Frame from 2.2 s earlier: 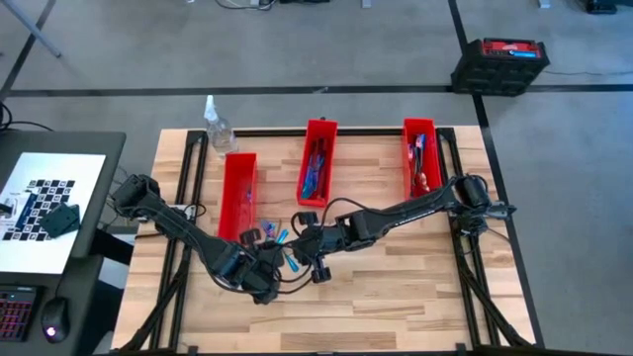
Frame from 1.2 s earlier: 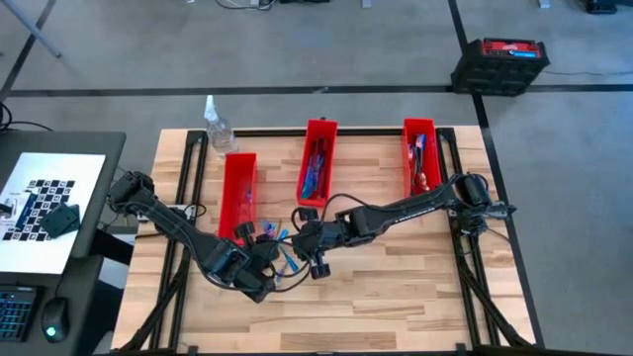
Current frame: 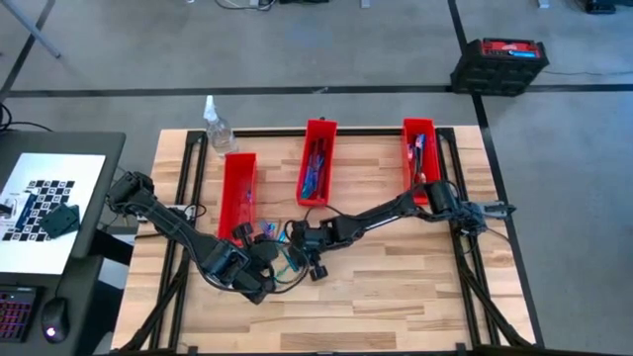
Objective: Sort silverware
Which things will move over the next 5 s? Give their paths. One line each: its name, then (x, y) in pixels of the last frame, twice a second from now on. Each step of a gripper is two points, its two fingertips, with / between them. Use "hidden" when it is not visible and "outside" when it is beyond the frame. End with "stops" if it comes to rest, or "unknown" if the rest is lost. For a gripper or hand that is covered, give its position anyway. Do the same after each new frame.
iridescent fork: (296, 258) (306, 250) (310, 245) (308, 240) (308, 239) (309, 238) (313, 236) (330, 238) (345, 246) stops
left gripper: (263, 241)/(275, 251) (263, 241)/(275, 251) (271, 241)/(282, 249) (273, 239)/(283, 245) (272, 235)/(281, 240) (273, 235)/(281, 240) (268, 235)/(277, 241) (254, 242)/(261, 248) (247, 247)/(253, 252) stops
right gripper: (297, 253)/(300, 258) (308, 247)/(310, 252) (312, 242)/(314, 247) (311, 237)/(313, 242) (310, 236)/(312, 241) (310, 235)/(312, 240) (314, 233)/(316, 238) (327, 213)/(329, 224) (342, 220)/(342, 238) (350, 236)/(344, 251) (352, 243)/(343, 253)

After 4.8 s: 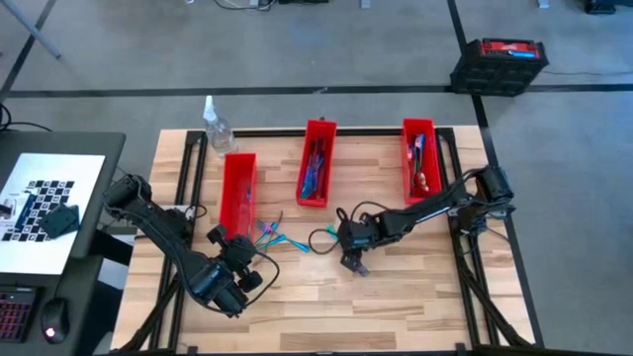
iridescent fork: (347, 250) (347, 250) (340, 254) (300, 238) (270, 222) (260, 216) (249, 211) (247, 204) (246, 197) stops
left gripper: (250, 245)/(256, 250) (251, 246)/(257, 251) (250, 248)/(256, 253) (236, 252)/(242, 257) (227, 254)/(232, 259) stops
right gripper: (353, 240)/(342, 253) (350, 247)/(344, 252) (341, 252)/(339, 256) (301, 235)/(298, 240) (270, 216)/(266, 220) (259, 206)/(253, 209) (248, 195)/(240, 198) (258, 207)/(254, 216) (275, 225)/(274, 240) (279, 226)/(279, 241) (280, 228)/(280, 235)

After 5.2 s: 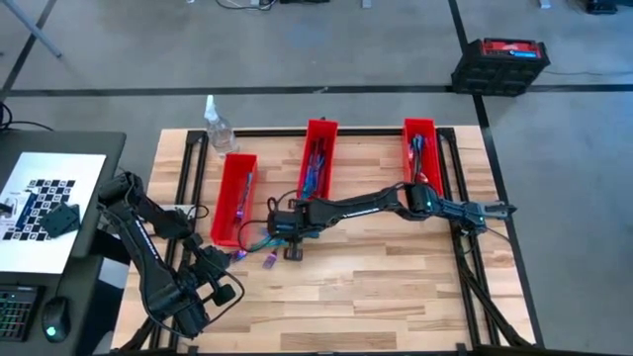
iridescent fork: (284, 229) (263, 223) (246, 194) (237, 182) (238, 190) (242, 203) stops
right gripper: (280, 227)/(280, 232) (267, 222)/(266, 226) (249, 197)/(246, 200) (241, 186)/(235, 188) (244, 192)/(234, 196) (258, 216)/(255, 226) (272, 238)/(281, 251) (273, 241)/(282, 253) (275, 242)/(282, 253) (277, 246)/(284, 254) (280, 248)/(287, 255)

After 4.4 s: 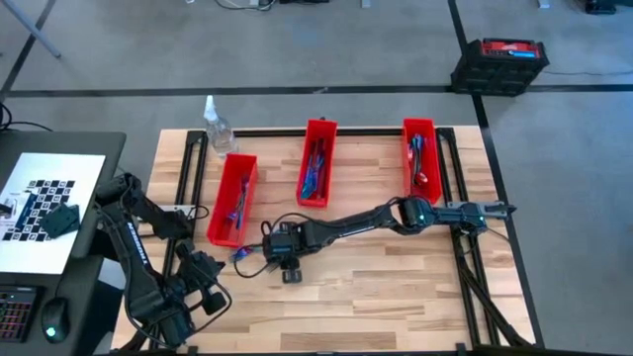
iridescent fork: (281, 246) (283, 249) (285, 253) (287, 255) (287, 250) (259, 200) (241, 184) (239, 193) (239, 199) stops
right gripper: (277, 245)/(283, 254) (279, 247)/(286, 255) (281, 250)/(289, 255) (285, 253)/(291, 256) (285, 249)/(290, 252) (260, 203)/(259, 206) (244, 185)/(239, 187) (243, 188)/(235, 190) (258, 212)/(256, 220) (268, 233)/(273, 247) (269, 240)/(273, 253)

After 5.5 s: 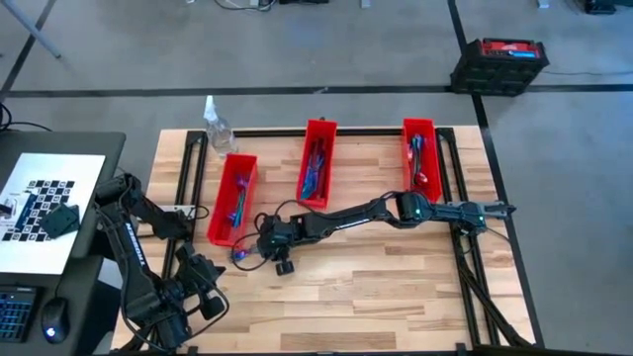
iridescent fork: (261, 249) (262, 249) (276, 251) (252, 208) (228, 189) (235, 201) (236, 208) (235, 213) stops
left gripper: (223, 266)/(226, 270) (223, 268)/(226, 272) (222, 269)/(225, 273) (212, 274)/(215, 278) stops
right gripper: (268, 243)/(271, 253) (267, 246)/(269, 251) (277, 247)/(279, 252) (264, 206)/(264, 211) (230, 187)/(226, 190) (237, 205)/(232, 206) (240, 206)/(233, 207) (245, 213)/(236, 217) (255, 228)/(253, 240) (259, 237)/(267, 249) (261, 240)/(266, 248)

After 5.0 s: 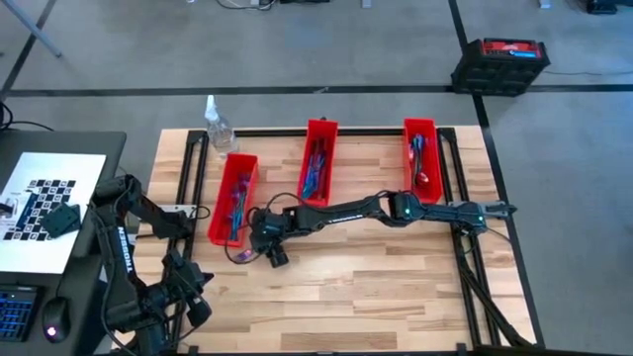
iridescent fork: (260, 244) (262, 246) (264, 250) (258, 239) (240, 200) (237, 189) (238, 189) (239, 193) (236, 207) (234, 212) (233, 213)
left gripper: (211, 273)/(214, 277) (211, 273)/(214, 277) (211, 273)/(214, 277) (211, 273)/(214, 277) (211, 273)/(214, 277) (213, 271)/(216, 275) (217, 269)/(220, 273) (217, 269)/(220, 273) (217, 270)/(220, 274) (222, 269)/(225, 273) (232, 263)/(235, 267)
right gripper: (261, 240)/(266, 248) (264, 242)/(267, 247) (269, 246)/(271, 251) (266, 236)/(266, 241) (247, 205)/(244, 210) (241, 202)/(239, 206) (241, 201)/(238, 204) (243, 196)/(239, 202) (246, 198)/(240, 207) (277, 209)/(272, 220) (347, 226)/(347, 242)

